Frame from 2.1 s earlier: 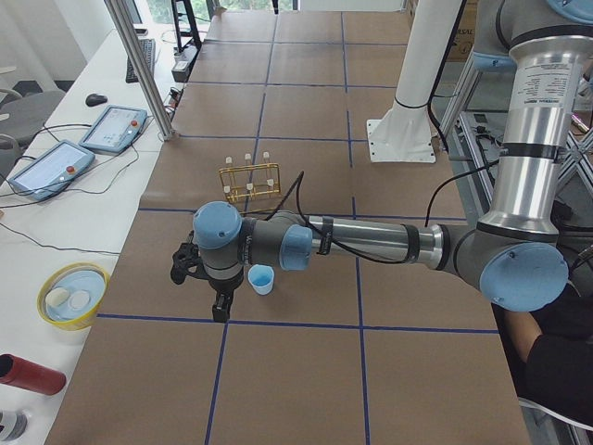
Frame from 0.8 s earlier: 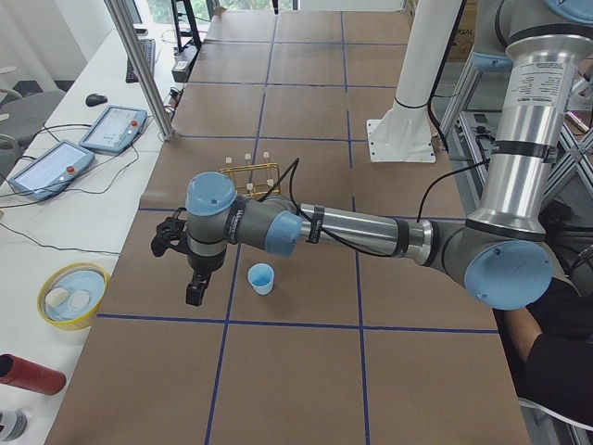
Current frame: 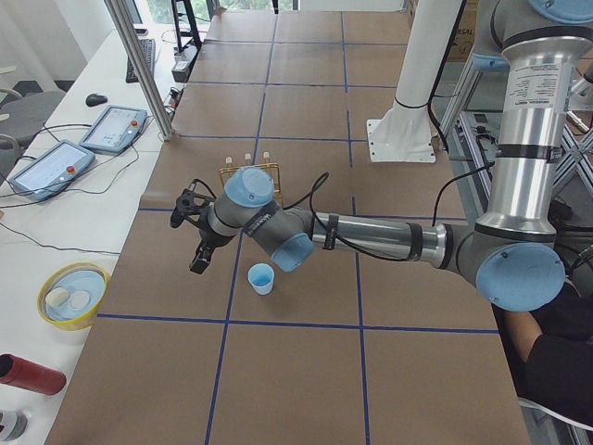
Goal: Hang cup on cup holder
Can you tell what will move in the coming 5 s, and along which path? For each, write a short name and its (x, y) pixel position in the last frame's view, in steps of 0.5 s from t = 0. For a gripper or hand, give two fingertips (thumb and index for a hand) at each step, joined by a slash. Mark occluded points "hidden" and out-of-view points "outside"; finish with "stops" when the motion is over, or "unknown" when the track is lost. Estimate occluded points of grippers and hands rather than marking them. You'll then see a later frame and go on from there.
robot's left gripper: (193, 268)/(206, 238) (215, 274)/(226, 244) (238, 287)/(245, 256) (250, 281)/(254, 252) (263, 279)/(264, 251) (272, 289)/(272, 262) (274, 284)/(274, 258) (274, 283)/(273, 259) (273, 286)/(272, 262) (271, 287)/(271, 264) (267, 292)/(266, 268)

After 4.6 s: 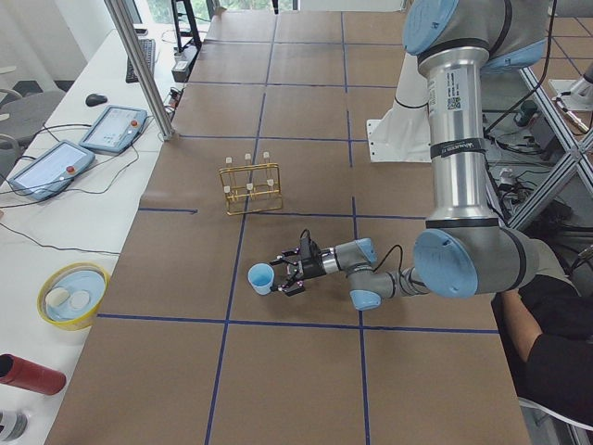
light blue cup: (261, 279) (261, 279) (261, 279) (261, 279) (260, 277) (257, 271) (254, 264) (251, 247) (249, 229) (248, 225) (247, 222)
robot's left gripper: (270, 288)/(270, 265) (267, 293)/(266, 269) (265, 297)/(263, 273) (261, 297)/(259, 273) (257, 295)/(255, 271) (254, 293)/(252, 275) (247, 277)/(248, 260) (239, 252)/(244, 239) (236, 236)/(245, 230) (237, 230)/(246, 231) (234, 220)/(242, 226)

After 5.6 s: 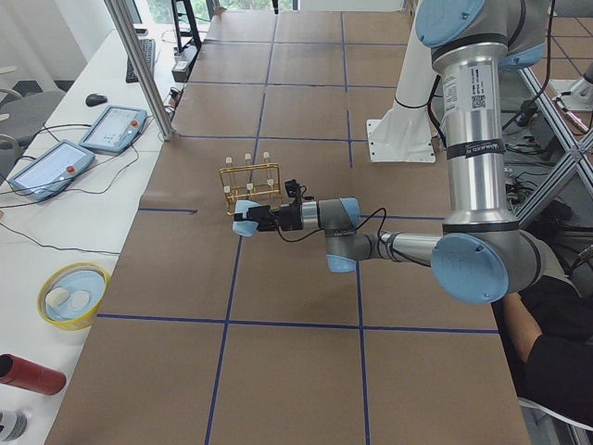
light blue cup: (246, 218) (252, 205) (259, 192) (266, 181) (277, 176) (281, 172) (280, 170) (277, 171) (274, 172) (271, 173) (270, 176)
robot's left gripper: (234, 218)/(240, 226) (237, 208)/(242, 220) (248, 193)/(249, 212) (257, 168)/(257, 189) (271, 167)/(271, 186) (274, 164)/(273, 182) (272, 162)/(272, 180) (269, 165)/(269, 183) (266, 164)/(266, 182) (262, 166)/(263, 184) (261, 169)/(262, 186)

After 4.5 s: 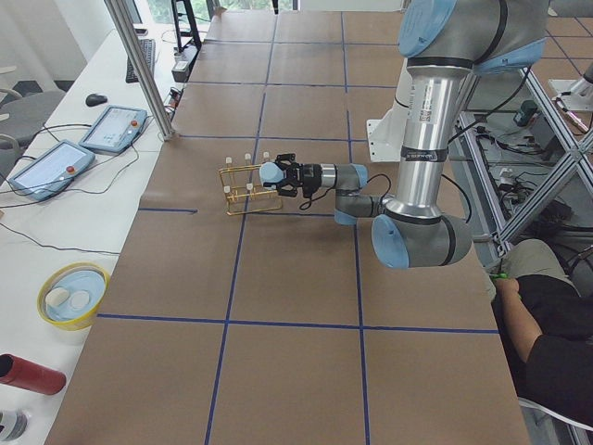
light blue cup: (271, 173) (270, 176) (270, 177) (270, 179) (269, 183) (269, 188) stops
human hand on the left: (506, 277)/(493, 277) (506, 277)/(493, 277) (506, 277)/(493, 277) (506, 277)/(493, 277) (507, 277)/(494, 277) (508, 277)/(494, 277) (509, 276)/(496, 276) (516, 275)/(502, 273) (522, 273)/(508, 270) stops
robot's left gripper: (263, 166)/(263, 184) (261, 169)/(262, 186) (261, 169)/(262, 186) (261, 172)/(262, 189) (262, 171)/(263, 189) (265, 167)/(266, 191) (265, 153)/(265, 178) (264, 139)/(262, 167) (264, 137)/(261, 164) (265, 140)/(261, 162) (266, 148)/(265, 158)

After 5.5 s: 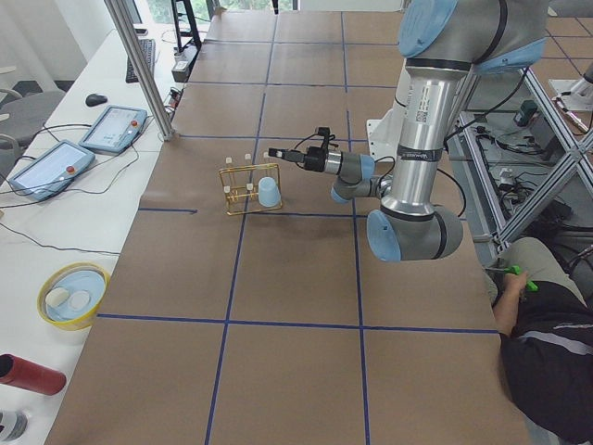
robot's left gripper: (268, 152)/(268, 152) (275, 153)/(277, 145) (288, 140)/(293, 129) (296, 127)/(302, 117) (301, 123)/(309, 114) (299, 125)/(307, 118) (284, 118)/(300, 116) (280, 145)/(302, 139) (253, 186)/(275, 174) (234, 236)/(252, 216) (224, 273)/(242, 248)

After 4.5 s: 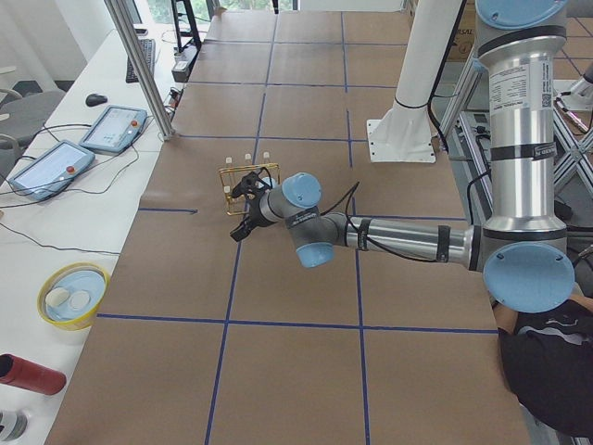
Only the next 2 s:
robot's left gripper: (234, 234)/(253, 215) (224, 272)/(242, 247) (208, 294)/(227, 265) (221, 315)/(232, 283) (257, 334)/(263, 299)

